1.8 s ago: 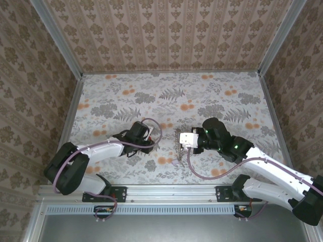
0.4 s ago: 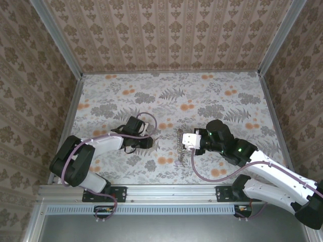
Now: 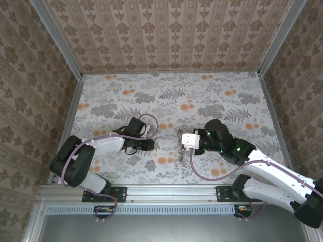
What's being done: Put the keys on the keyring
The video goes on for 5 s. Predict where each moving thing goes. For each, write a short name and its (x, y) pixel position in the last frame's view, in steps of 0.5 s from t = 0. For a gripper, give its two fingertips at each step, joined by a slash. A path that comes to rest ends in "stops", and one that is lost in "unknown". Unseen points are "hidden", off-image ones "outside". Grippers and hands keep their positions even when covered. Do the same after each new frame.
metal disc with keyrings: (181, 145) (180, 145) (179, 146) (175, 148) (171, 149) (169, 149) (169, 149) (171, 149) (171, 150) (172, 152) (174, 149)
key with red tag: hidden hidden (156, 138) (160, 139) (163, 140) (165, 140) (166, 141) (167, 142) stops
robot's left gripper: (150, 146)/(153, 146) (151, 146)/(152, 146) (153, 138)/(153, 138) (159, 137)/(159, 137) (163, 139)/(163, 139) (165, 140)/(165, 141) (166, 142)/(166, 142) (167, 144)/(167, 144) (167, 145)/(167, 145) (167, 145)/(167, 145) (167, 143)/(167, 143)
robot's right gripper: (182, 139)/(182, 139) (182, 139)/(182, 139) (181, 141)/(181, 141) (174, 147)/(174, 147) (172, 146)/(172, 146) (170, 142)/(170, 142) (170, 144)/(170, 143) (171, 146)/(171, 145) (171, 146)/(171, 146) (172, 145)/(172, 144) (173, 140)/(173, 139)

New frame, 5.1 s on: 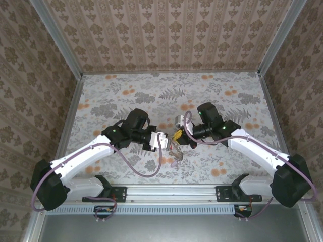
metal disc with keyrings: (175, 148) (172, 139) (174, 142) (171, 141) (170, 138) (171, 141) stops
key with red tag: (170, 141) (170, 138) (170, 137) (170, 136) stops
robot's left gripper: (168, 142)/(168, 142) (169, 133)/(170, 139) (169, 131)/(170, 135) (169, 130)/(170, 134) (170, 131)/(170, 131) (169, 133)/(169, 133) (170, 134)/(170, 134) (171, 134)/(171, 134) (172, 132)/(172, 135) (172, 130)/(172, 130) (169, 132)/(169, 132)
robot's right gripper: (173, 139)/(173, 139) (172, 133)/(172, 133) (172, 134)/(172, 133) (172, 133)/(173, 133) (173, 132)/(173, 132) (176, 139)/(177, 132) (173, 137)/(174, 131) (172, 135)/(173, 134) (174, 133)/(174, 133) (174, 133)/(175, 128) (173, 135)/(174, 128)

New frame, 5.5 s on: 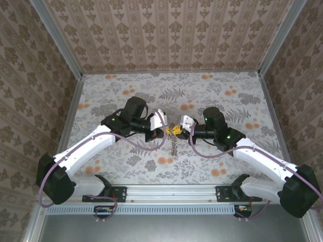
metal disc with keyrings: (173, 140) (172, 136) (171, 133) (170, 134) (171, 135) (171, 136) (173, 134) (168, 136) (169, 135) (171, 132) (172, 130)
key with red tag: (171, 134) (170, 128) (171, 124) (171, 124) (170, 126) (170, 128) (171, 125) (170, 129) (170, 129) (170, 127) (170, 125)
robot's left gripper: (169, 133)/(169, 133) (169, 125)/(169, 127) (170, 123)/(171, 124) (169, 127)/(169, 127) (169, 129)/(169, 129) (169, 124)/(170, 127) (172, 122)/(172, 122) (168, 127)/(168, 128) (168, 128)/(168, 128) (167, 125)/(168, 127) (166, 124)/(167, 127)
robot's right gripper: (172, 132)/(172, 131) (173, 126)/(173, 126) (173, 123)/(173, 123) (172, 128)/(175, 121) (171, 129)/(172, 127) (171, 127)/(171, 127) (173, 123)/(173, 122) (172, 128)/(173, 122) (171, 130)/(172, 125) (171, 126)/(171, 125) (173, 123)/(173, 122)

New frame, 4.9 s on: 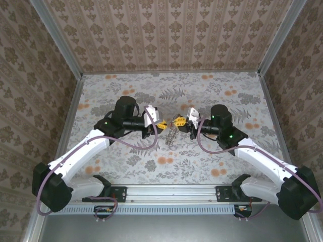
key with red tag: (170, 125) (170, 125) (170, 124) (169, 123) (169, 122) (168, 118) (168, 118) (168, 119) (168, 121) stops
robot's left gripper: (166, 125)/(166, 127) (165, 121)/(165, 124) (168, 122)/(168, 126) (168, 119)/(168, 122) (167, 118)/(167, 121) (166, 118)/(166, 118) (168, 120)/(168, 120) (160, 118)/(160, 118) (159, 120)/(161, 126) (165, 120)/(167, 128) (169, 122)/(170, 128)
robot's right gripper: (174, 123)/(174, 122) (173, 123)/(173, 123) (172, 123)/(172, 122) (171, 122)/(171, 122) (171, 121)/(171, 120) (170, 116)/(171, 116) (170, 113)/(170, 112) (169, 115)/(170, 115) (170, 120)/(170, 119) stops

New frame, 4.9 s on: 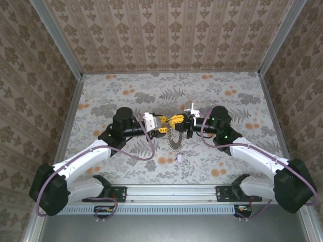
metal disc with keyrings: (175, 135) (168, 134) (168, 135) (169, 136) (169, 137) (169, 136) (168, 127) (170, 126) (172, 127) (175, 131) (176, 131)
key with red tag: (168, 123) (167, 123) (167, 124) (166, 125) (166, 126) (166, 124) (163, 111) (165, 110) (169, 113) (171, 116) (172, 114)
robot's left gripper: (169, 122)/(170, 129) (168, 124)/(168, 125) (167, 126)/(167, 126) (167, 126)/(167, 126) (164, 126)/(164, 126) (165, 122)/(165, 122) (165, 117)/(165, 117) (167, 115)/(167, 115) (170, 118)/(170, 118) (172, 120)/(172, 120) (174, 117)/(166, 124)
robot's right gripper: (169, 122)/(169, 121) (169, 123)/(169, 122) (171, 125)/(171, 124) (170, 127)/(170, 126) (170, 128)/(170, 128) (170, 132)/(170, 129) (179, 115)/(182, 111) (174, 106)/(179, 106) (167, 112)/(171, 113) (167, 114)/(167, 114) (167, 109)/(168, 109)

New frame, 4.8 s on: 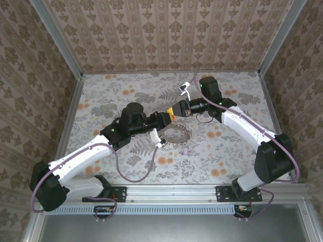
metal disc with keyrings: (176, 134) (176, 128) (173, 122) (163, 120) (154, 119) (157, 116) (170, 110) (181, 111) (185, 113) stops
key with red tag: (171, 115) (173, 112) (177, 105) hidden hidden hidden hidden hidden (204, 117) stops
robot's left gripper: (173, 119)/(171, 120) (167, 110)/(163, 125) (131, 98)/(146, 115) (105, 110)/(123, 112) (105, 111)/(122, 111) (109, 115)/(125, 115) (109, 116)/(125, 116) (108, 116)/(124, 116) (103, 121)/(120, 120) (96, 115)/(115, 114) (98, 121)/(117, 123)
robot's right gripper: (167, 113)/(167, 113) (171, 106)/(171, 106) (175, 105)/(175, 105) (169, 112)/(169, 111) (151, 101)/(151, 101) (152, 99)/(153, 98) (175, 99)/(176, 99) (193, 98)/(193, 98) (207, 113)/(211, 116) (214, 93)/(229, 96) (218, 118)/(237, 117)

